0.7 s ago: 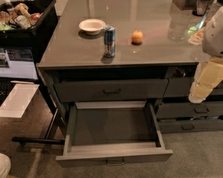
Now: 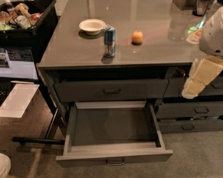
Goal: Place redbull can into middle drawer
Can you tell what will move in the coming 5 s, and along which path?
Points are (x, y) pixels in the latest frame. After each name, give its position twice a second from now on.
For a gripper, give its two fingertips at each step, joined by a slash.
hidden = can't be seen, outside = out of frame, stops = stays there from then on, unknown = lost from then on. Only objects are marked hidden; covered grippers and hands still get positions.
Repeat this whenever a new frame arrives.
robot gripper with yellow fingers: (187, 96)/(188, 40) (168, 84)/(179, 38) (150, 73)/(169, 36) (135, 63)/(162, 34) (130, 57)/(159, 32) (121, 50)/(152, 29) (108, 41)/(137, 23) (95, 38)/(122, 22) (91, 37)/(108, 25) (91, 35)/(100, 27) (95, 33)/(102, 24)

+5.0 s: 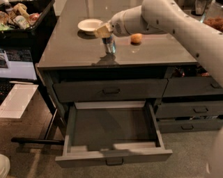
blue and silver Red Bull can: (108, 38) (117, 38) (125, 48) (130, 63) (130, 77) (128, 87) (126, 93) (130, 105) (134, 117) (130, 120) (128, 124)
robot gripper with yellow fingers: (95, 33)/(102, 24) (106, 30)/(113, 22) (116, 40)/(122, 33) (123, 56)/(128, 49) (125, 72)/(128, 65) (123, 84)/(126, 76) (122, 90)/(123, 83) (125, 103)/(126, 96) (127, 116)/(130, 108) (124, 119)/(127, 112) (122, 123)/(125, 116)

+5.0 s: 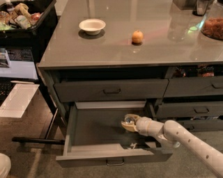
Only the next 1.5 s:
robot gripper with yellow fingers: (122, 123)/(125, 116) (121, 125)/(125, 117) (119, 126)/(125, 118) (118, 127)/(125, 118)

